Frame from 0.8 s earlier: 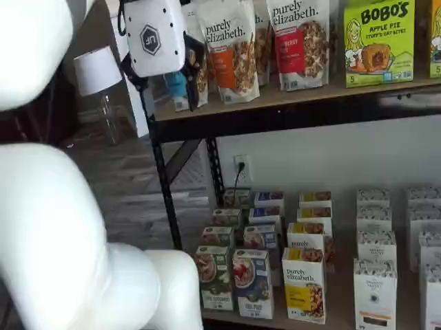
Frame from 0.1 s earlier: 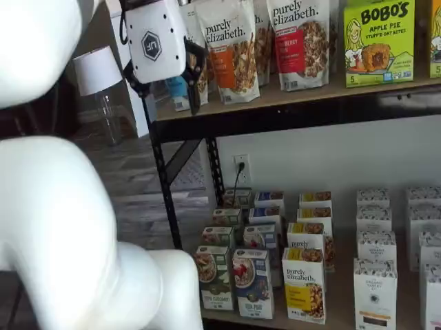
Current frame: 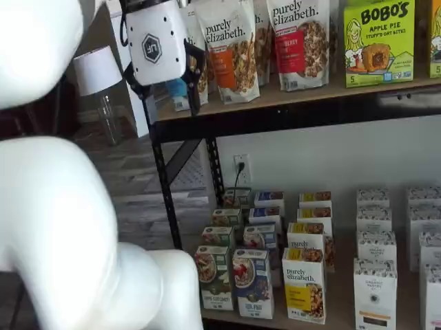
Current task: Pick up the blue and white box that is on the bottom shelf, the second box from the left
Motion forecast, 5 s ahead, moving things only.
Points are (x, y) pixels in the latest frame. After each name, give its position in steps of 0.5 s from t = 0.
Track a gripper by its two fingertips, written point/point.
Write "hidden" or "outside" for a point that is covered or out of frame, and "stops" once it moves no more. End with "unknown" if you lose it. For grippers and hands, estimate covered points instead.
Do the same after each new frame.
gripper: (154, 118)/(193, 111) (159, 135)/(196, 130) (164, 154)/(200, 151) (169, 175)/(204, 173) (173, 194)/(206, 194) (175, 211)/(207, 212) (179, 223)/(210, 224) (184, 233)/(214, 234) (190, 241)/(219, 241) (196, 245)/(224, 245) (200, 246)/(227, 246)

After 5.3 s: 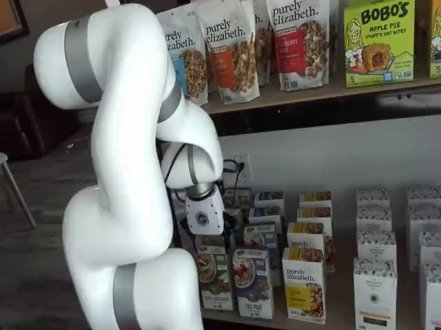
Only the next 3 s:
gripper: (201, 247)/(228, 247) (206, 251)/(233, 250) (212, 255)/(238, 255) (216, 258)/(242, 257) (218, 260)/(244, 259) stops

